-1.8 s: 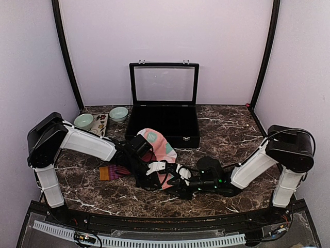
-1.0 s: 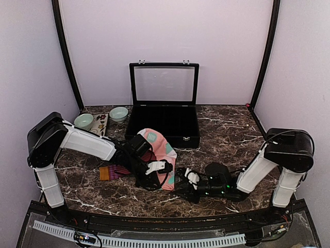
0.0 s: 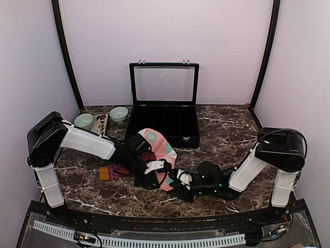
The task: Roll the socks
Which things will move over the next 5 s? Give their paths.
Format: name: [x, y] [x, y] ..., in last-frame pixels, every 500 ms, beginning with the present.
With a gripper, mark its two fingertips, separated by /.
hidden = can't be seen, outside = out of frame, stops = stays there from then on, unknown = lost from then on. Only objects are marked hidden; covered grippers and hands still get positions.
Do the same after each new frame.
robot's left gripper: [158, 186]/[158, 187] [157, 186]/[157, 186] [157, 186]/[157, 186] [157, 186]/[157, 186] [157, 186]/[157, 186] [157, 185]/[157, 186] [157, 185]/[157, 186] [157, 179]/[156, 188] [152, 174]/[151, 185] [156, 175]/[154, 184] [149, 182]/[145, 194]
robot's right gripper: [167, 193]/[169, 186] [169, 193]/[171, 186] [165, 191]/[167, 186] [165, 190]/[167, 184] [166, 187]/[166, 187] [166, 189]/[167, 186] [163, 187]/[165, 184] [164, 186]/[165, 186] [166, 186]/[166, 186] [165, 184]/[165, 184] [167, 181]/[168, 181]

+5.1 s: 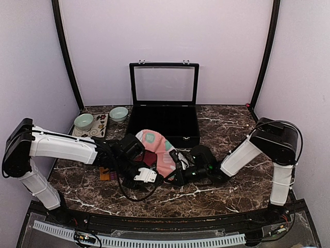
robot's left gripper: [152, 179]/[147, 191] [159, 182]/[155, 191] [161, 179]/[156, 188] [160, 176]/[156, 185] [162, 173]/[158, 181] [161, 175]/[158, 181] [160, 176]/[159, 180] [158, 179]/[157, 182] [157, 186]/[156, 188] [155, 190]/[154, 192] [155, 191]/[153, 193]
robot's right gripper: [167, 180]/[167, 180] [167, 180]/[167, 180] [167, 181]/[167, 181] [167, 181]/[167, 181] [167, 180]/[167, 180] [168, 180]/[168, 180] [172, 181]/[174, 181] [183, 187]/[187, 184] [165, 195]/[166, 187] [161, 199]/[161, 191] [160, 196]/[161, 188]

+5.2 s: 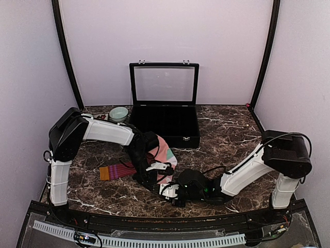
robot's left gripper: [155, 191]/[153, 193] [155, 190]/[152, 194] [147, 180]/[145, 187] [140, 175]/[137, 184] [152, 181]/[148, 191] [156, 184]/[155, 187] [158, 185]/[157, 186] [158, 186]/[157, 187] stops
robot's right gripper: [160, 196]/[161, 189] [161, 192]/[161, 192] [161, 193]/[161, 193] [160, 190]/[161, 190] [163, 190]/[164, 190] [164, 190]/[164, 190] [168, 188]/[169, 186] [179, 188]/[184, 181] [164, 197]/[166, 187] [163, 195]/[164, 185] [163, 193]/[165, 185]

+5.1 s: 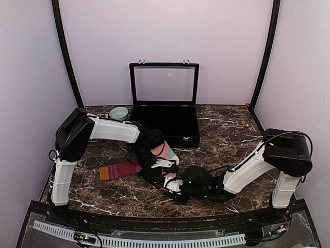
pink sock with mint patches: [164, 159] [164, 159] [164, 158] [163, 158] [158, 162] [157, 164] stops
robot's left gripper: [159, 188]/[158, 189] [157, 184]/[153, 191] [143, 175]/[141, 182] [145, 173]/[142, 181] [155, 171]/[153, 180] [156, 174]/[155, 181] [157, 174]/[155, 182] [143, 172]/[142, 182] [147, 187]/[143, 196] [150, 185]/[146, 194] [151, 187]/[149, 192]
robot's right gripper: [163, 193]/[165, 185] [163, 191]/[165, 184] [164, 188]/[165, 185] [160, 186]/[160, 185] [156, 191]/[156, 191] [156, 193]/[156, 193] [158, 195]/[158, 195] [158, 195]/[158, 194] [158, 190]/[158, 190] stops

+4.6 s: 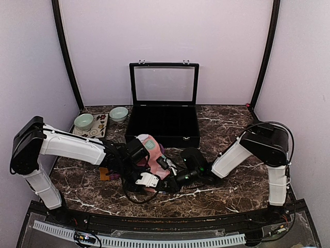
pink sock with mint patches: [155, 162] [155, 162] [158, 163] [159, 164] [160, 165] [160, 167] [159, 168] [159, 168] [159, 168] [158, 168] [156, 166]
robot's left gripper: [150, 186]/[146, 195] [152, 188]/[150, 191] [155, 185]/[154, 186] [156, 187]/[155, 188] [156, 190]/[155, 191] [156, 193]/[156, 194] [155, 197]/[154, 197] [154, 197]/[154, 198] [154, 197]/[154, 197] [152, 193]/[146, 201] [137, 181]/[134, 193]
robot's right gripper: [158, 190]/[158, 190] [160, 189]/[161, 189] [166, 183]/[168, 182] [174, 182]/[188, 173] [199, 161]/[218, 155] [187, 180]/[198, 166] [165, 202]/[168, 184] [160, 200]/[160, 192] [160, 199]/[160, 195] [162, 196]/[162, 194] [161, 194]/[161, 193]

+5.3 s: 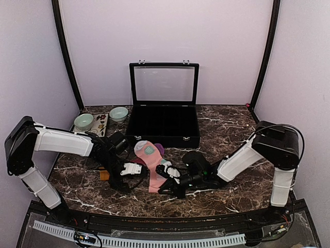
pink sock with mint patches: [155, 165] [155, 164] [156, 164] [156, 164] [157, 164] [159, 165] [160, 166] [161, 167] [160, 169] stops
robot's left gripper: [133, 179]/[130, 192] [150, 181]/[145, 194] [154, 181]/[150, 192] [155, 186]/[153, 190] [155, 189]/[155, 190] [157, 187]/[157, 188] [159, 188]/[158, 189] [161, 193]/[160, 194] [159, 197]/[159, 198] [158, 198]/[157, 199] [157, 196]/[155, 199]
robot's right gripper: [160, 192]/[160, 191] [158, 189]/[158, 189] [159, 190]/[159, 190] [159, 191]/[159, 191] [161, 192]/[162, 191] [173, 189]/[183, 181] [194, 169]/[209, 160] [176, 192]/[180, 178] [164, 201]/[164, 190] [164, 203]/[163, 195] [162, 200]/[162, 199]

